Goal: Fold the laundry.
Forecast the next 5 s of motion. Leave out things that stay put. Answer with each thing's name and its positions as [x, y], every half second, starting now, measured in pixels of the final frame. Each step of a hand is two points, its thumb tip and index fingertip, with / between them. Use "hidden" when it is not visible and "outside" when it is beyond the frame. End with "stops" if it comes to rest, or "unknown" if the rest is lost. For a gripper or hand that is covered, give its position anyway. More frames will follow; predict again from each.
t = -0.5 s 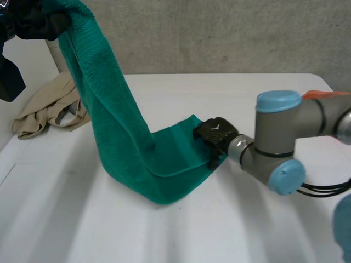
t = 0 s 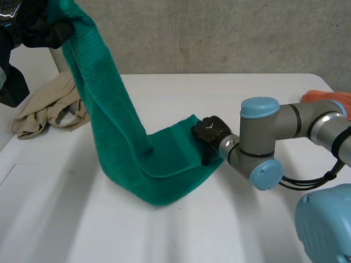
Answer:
green towel: [133, 122] [133, 122] [133, 123] [133, 124] [133, 124] [138, 128] [155, 152] [175, 87] [185, 57] [184, 135] [186, 138]
left robot hand: [70, 27]/[66, 7] [71, 31]/[68, 9] [72, 35]/[70, 12] [73, 37]/[71, 13] [73, 37]/[71, 13] [67, 41]/[65, 19] [72, 86]/[72, 70] [69, 62]/[72, 50] [72, 69]/[77, 56] [90, 162]/[95, 139] [89, 179]/[99, 149]
right robot hand: [205, 163]/[194, 134] [207, 164]/[194, 135] [209, 166]/[195, 137] [209, 164]/[194, 135] [208, 156]/[195, 128] [232, 123]/[220, 105] [276, 122]/[264, 110] [303, 72]/[293, 61] [304, 71]/[294, 57] [299, 160]/[286, 141] [307, 158]/[295, 140]

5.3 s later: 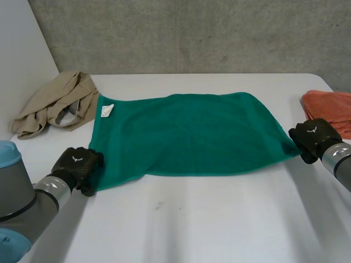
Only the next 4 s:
green towel: [186, 138] [186, 138] [186, 137] [195, 150] [210, 170] [206, 166] [202, 161] [202, 161] [224, 161]
left robot hand: [90, 192]/[101, 164] [92, 186]/[100, 162] [93, 178]/[100, 162] [85, 178]/[92, 165] [71, 182]/[81, 167] [92, 159]/[100, 136] [104, 146]/[113, 108] [101, 160]/[112, 116] [100, 164]/[111, 118]
right robot hand: [306, 159]/[295, 140] [305, 163]/[293, 143] [305, 166]/[291, 145] [318, 168]/[304, 148] [342, 172]/[327, 155] [320, 150]/[306, 127] [306, 125]/[296, 90] [312, 166]/[301, 136] outside

